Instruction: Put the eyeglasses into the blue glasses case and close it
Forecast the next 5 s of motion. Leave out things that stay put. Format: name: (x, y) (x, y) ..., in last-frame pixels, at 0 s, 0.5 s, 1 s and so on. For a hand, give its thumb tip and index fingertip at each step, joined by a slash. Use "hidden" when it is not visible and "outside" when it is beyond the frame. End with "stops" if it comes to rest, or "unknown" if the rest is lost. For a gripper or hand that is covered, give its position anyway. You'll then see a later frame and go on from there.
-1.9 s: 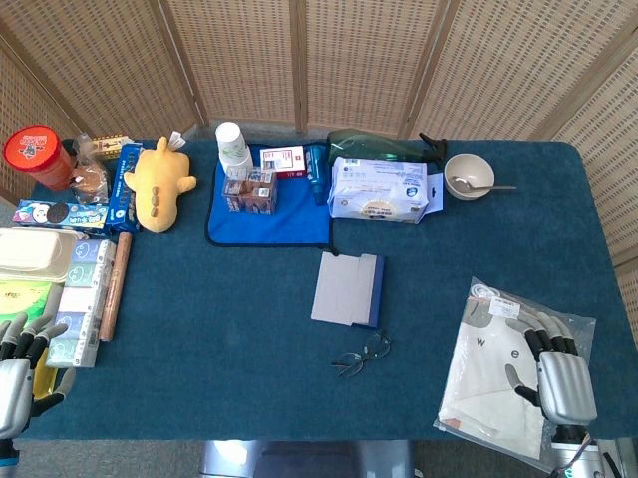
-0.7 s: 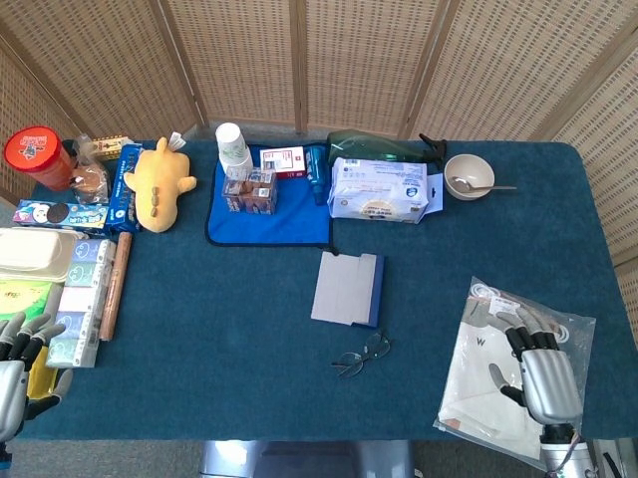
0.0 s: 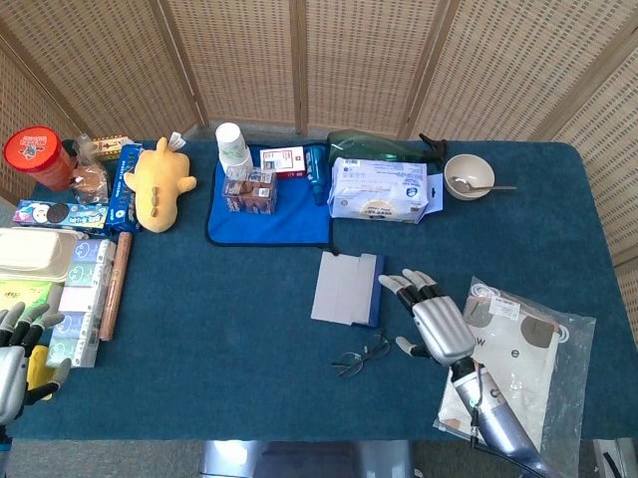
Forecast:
blue glasses case with grey lining: (348, 289) (348, 289) (348, 289) (348, 289) (348, 289) (360, 294) (376, 296) (382, 296) (383, 296) (383, 296) (392, 293)
right robot hand: (397, 339)/(380, 278) (359, 329)/(342, 265) (348, 320)/(327, 256) (348, 311)/(325, 252) (360, 308)/(337, 253) (382, 305)/(361, 250) (408, 295)/(390, 239) (422, 284)/(405, 226) (409, 296)/(389, 239) (412, 291)/(392, 234) (421, 279)/(401, 221)

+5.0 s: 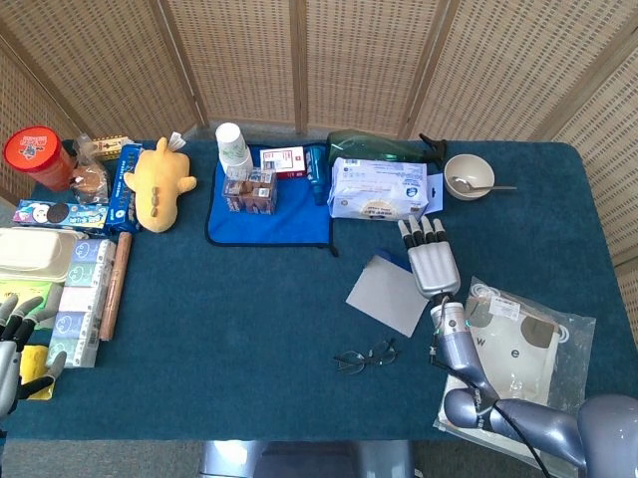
black thin-framed eyeglasses: (366, 358) (366, 358) (366, 358) (366, 358) (366, 358) (366, 358) (366, 358) (366, 358) (365, 358) (367, 358) (372, 344)
left robot hand: (64, 353)/(58, 310) (62, 354)/(56, 311) (62, 350)/(55, 307) (66, 344)/(59, 302) (67, 345)/(60, 303) (66, 346)/(59, 304) (61, 347)/(54, 305) (54, 348)/(46, 305) (51, 349)/(40, 305) stops
right robot hand: (421, 279)/(401, 221) (418, 277)/(394, 218) (393, 327)/(363, 268) (379, 356)/(362, 302) (371, 360)/(358, 313) (367, 363)/(357, 322) (362, 364)/(351, 328) (355, 363)/(345, 330) (354, 360)/(344, 331) (355, 356)/(347, 331) (360, 342)/(352, 316)

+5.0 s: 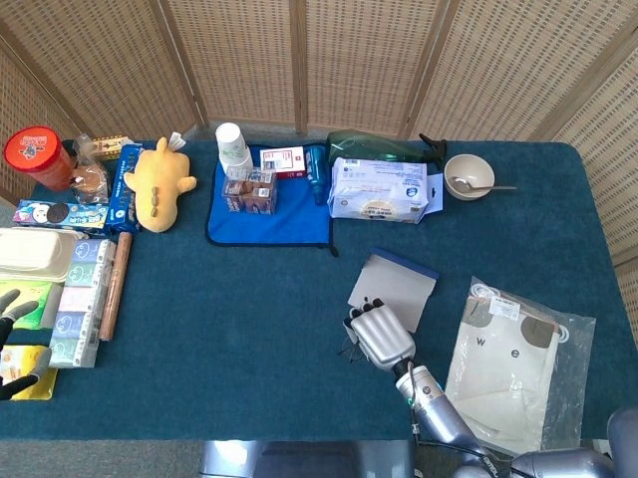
black thin-framed eyeglasses: (372, 344) (384, 323) (396, 316) (398, 315) (398, 315) (398, 315) (398, 315) (398, 315) (398, 316) (396, 312) (394, 301)
left robot hand: (49, 350)/(38, 304) (51, 349)/(40, 303) (52, 348)/(41, 302) (53, 348)/(43, 303) (49, 349)/(38, 304) (45, 350)/(33, 305) (41, 351)/(28, 305) (39, 351)/(26, 306) (40, 351)/(27, 304) (37, 350)/(24, 304) (33, 351)/(19, 305)
right robot hand: (360, 342)/(352, 316) (373, 321)/(370, 295) (389, 312)/(387, 284) (402, 321)/(384, 267) (398, 325)/(375, 258) (393, 318)/(369, 251) (389, 313)/(365, 247) (386, 315)/(363, 248) (392, 324)/(367, 258) (389, 324)/(363, 261) (386, 308)/(360, 247)

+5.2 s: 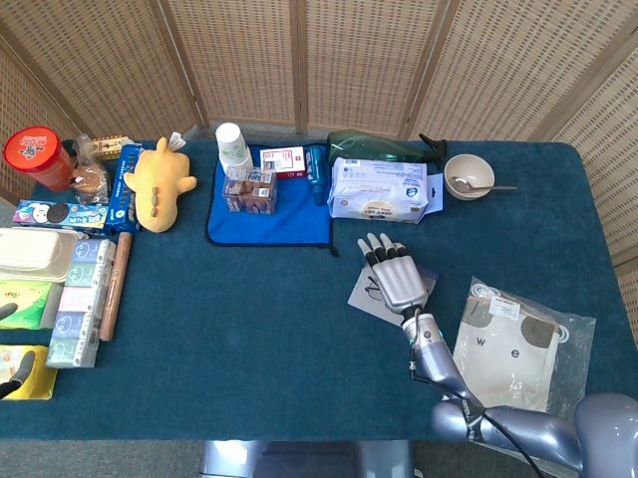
black thin-framed eyeglasses: (393, 296) (398, 287) (400, 285) (402, 276) (402, 275) (402, 276) (402, 276) (402, 276) (402, 276) (404, 273) (407, 270)
right robot hand: (385, 302)/(359, 241) (396, 297)/(372, 237) (402, 294)/(379, 236) (407, 284)/(385, 225) (407, 283)/(385, 225) (403, 281)/(378, 221) (399, 277)/(376, 218) (396, 277)/(373, 217) (393, 286)/(370, 227) (402, 281)/(379, 223) (406, 278)/(385, 219)

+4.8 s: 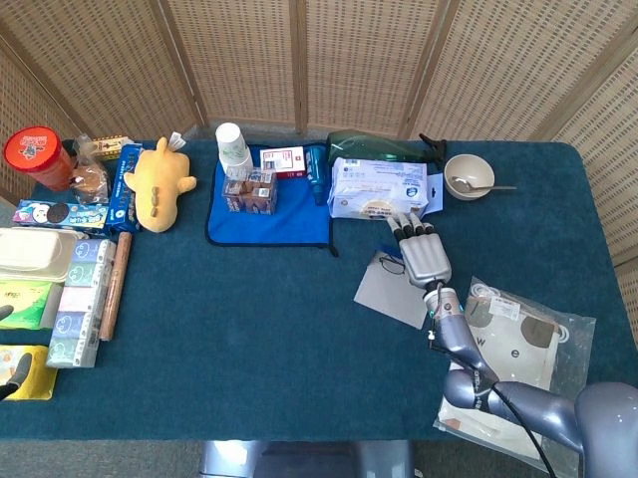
blue glasses case with grey lining: (399, 287) (399, 287) (399, 287) (399, 287) (397, 300) (395, 323) (395, 338) (395, 342) (390, 363) (386, 382) (382, 398)
black thin-framed eyeglasses: (407, 270) (407, 271) (407, 271) (407, 271) (402, 285) (398, 307) (396, 322) (397, 324) (392, 346) (387, 365) (382, 380)
left robot hand: (28, 354)/(13, 308) (32, 352)/(18, 306) (33, 352)/(19, 306) (39, 351)/(26, 305) (39, 353)/(28, 307) (37, 355)/(25, 308) (37, 355)/(25, 309) (39, 355)/(27, 309) (39, 355)/(26, 309) (38, 356)/(24, 312) (35, 361)/(21, 316)
right robot hand: (409, 276)/(388, 217) (402, 281)/(380, 223) (382, 280)/(374, 230) (381, 283)/(381, 238) (380, 300)/(379, 255) (376, 325)/(371, 279) (377, 340)/(373, 293) (387, 344)/(384, 297) (385, 368)/(378, 319) (379, 389)/(371, 339) (374, 406)/(363, 354)

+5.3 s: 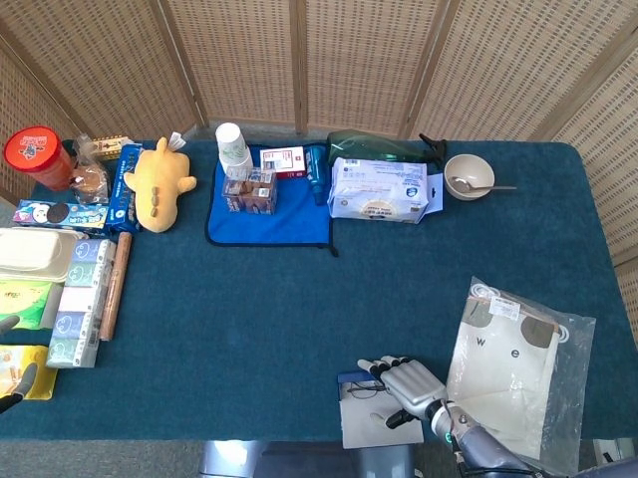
right robot hand: (372, 415)/(359, 362) (373, 420)/(359, 367) (371, 409)/(355, 352) (392, 413)/(373, 351) (413, 429)/(393, 365) (422, 442)/(400, 379) (424, 452)/(408, 384) (419, 462)/(400, 394) (410, 459)/(388, 398) (401, 453)/(375, 399) (397, 452)/(372, 397)

